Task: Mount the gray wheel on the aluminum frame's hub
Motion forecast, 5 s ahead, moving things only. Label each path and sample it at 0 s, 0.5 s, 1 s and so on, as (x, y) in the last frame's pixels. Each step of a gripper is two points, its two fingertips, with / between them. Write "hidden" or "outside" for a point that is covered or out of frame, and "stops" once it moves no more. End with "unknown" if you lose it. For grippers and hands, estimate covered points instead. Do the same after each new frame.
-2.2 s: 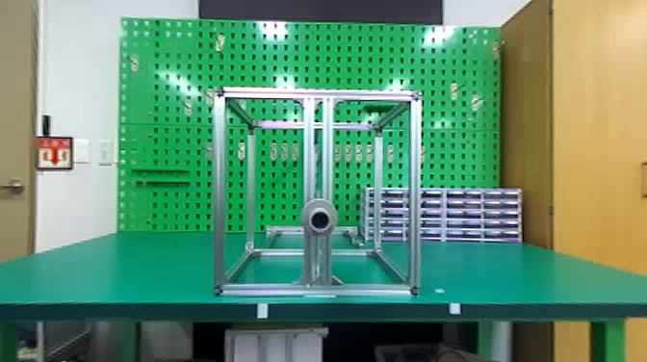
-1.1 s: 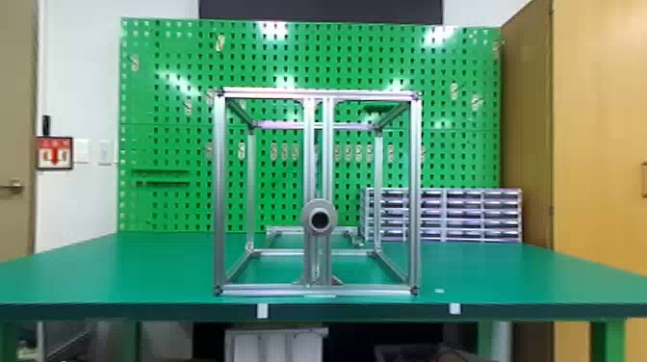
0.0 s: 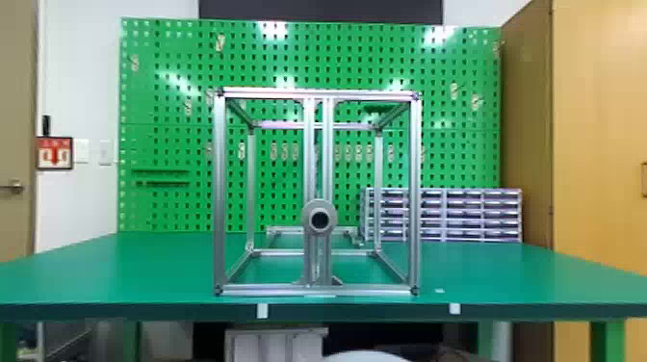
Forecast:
gray five-spoke wheel: (365, 360) (360, 360) (354, 342) (344, 297) (338, 278) (331, 260) (325, 252) (318, 250) (318, 249) (318, 248) (317, 242)
robot's left gripper: outside outside (170, 345)/(230, 352) (199, 296)/(259, 301) (215, 258)/(275, 262) (199, 244)/(262, 246) (203, 241)/(262, 242) (210, 235)/(247, 234) (221, 233)/(240, 232) (224, 232)/(240, 230) (229, 226)/(244, 224)
robot's right gripper: outside outside outside (418, 322)/(424, 324) (405, 293)/(411, 294) (406, 281)/(413, 283) (399, 279)/(405, 280) (393, 278)/(400, 280) (395, 277)/(401, 278) (395, 275)/(401, 276) (392, 269)/(398, 271)

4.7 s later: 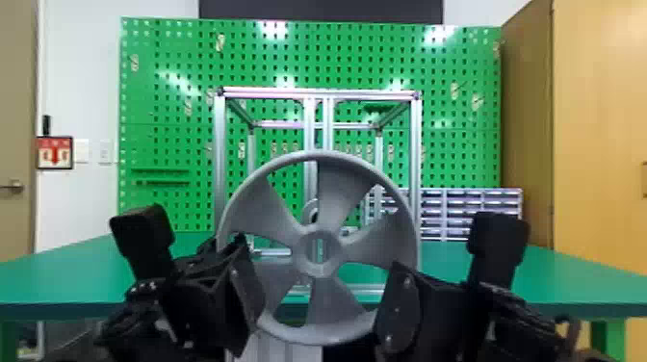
gray five-spoke wheel: (318, 248) (315, 239) (318, 233) (320, 229) (322, 225) (322, 225) (322, 225) (322, 220) stops
robot's left gripper: (226, 230)/(242, 228) (229, 225)/(244, 223) (238, 224)/(253, 221) (245, 217)/(259, 215) (247, 212)/(262, 210) (245, 211)/(260, 209) (244, 210)/(259, 209) (247, 205)/(263, 204) (243, 204)/(259, 203) stops
robot's right gripper: (394, 274)/(400, 276) (390, 263)/(396, 265) (389, 258)/(395, 259) (388, 251)/(394, 252) (389, 245)/(394, 246) stops

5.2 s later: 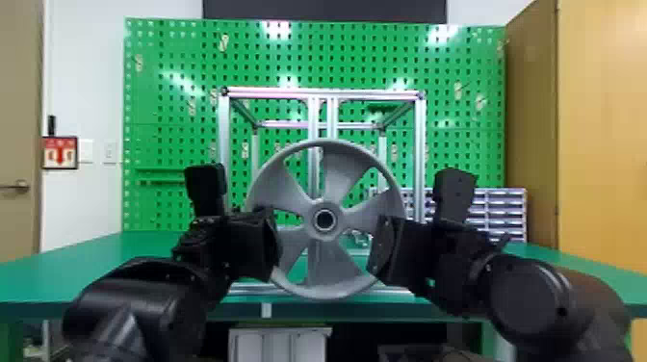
robot's left gripper: (241, 203)/(257, 202) (242, 203)/(258, 202) (243, 202)/(258, 201) (244, 203)/(260, 203) (246, 204)/(266, 203) (242, 204)/(271, 202) (241, 206)/(279, 204) (239, 208)/(287, 206) (240, 205)/(290, 204) (237, 202)/(288, 202) (227, 199)/(279, 200)
robot's right gripper: (392, 245)/(398, 246) (393, 247)/(399, 248) (394, 246)/(399, 247) (395, 246)/(400, 248) (395, 246)/(401, 247) (388, 244)/(409, 250) (379, 243)/(416, 256) (373, 243)/(423, 260) stops

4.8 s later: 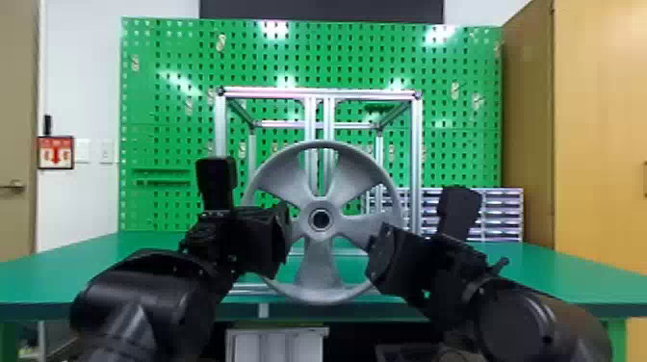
robot's left gripper: (231, 201)/(283, 202) (222, 199)/(274, 200) (214, 196)/(268, 198) (205, 198)/(261, 199) (180, 212)/(239, 212) (155, 235)/(218, 234) (126, 286)/(192, 286) (93, 333)/(164, 336) outside outside outside
robot's right gripper: (370, 243)/(423, 261) (372, 243)/(424, 262) (373, 242)/(426, 262) (371, 242)/(425, 262) (379, 247)/(435, 270) (410, 267)/(470, 290) (437, 314)/(504, 333) outside outside outside outside

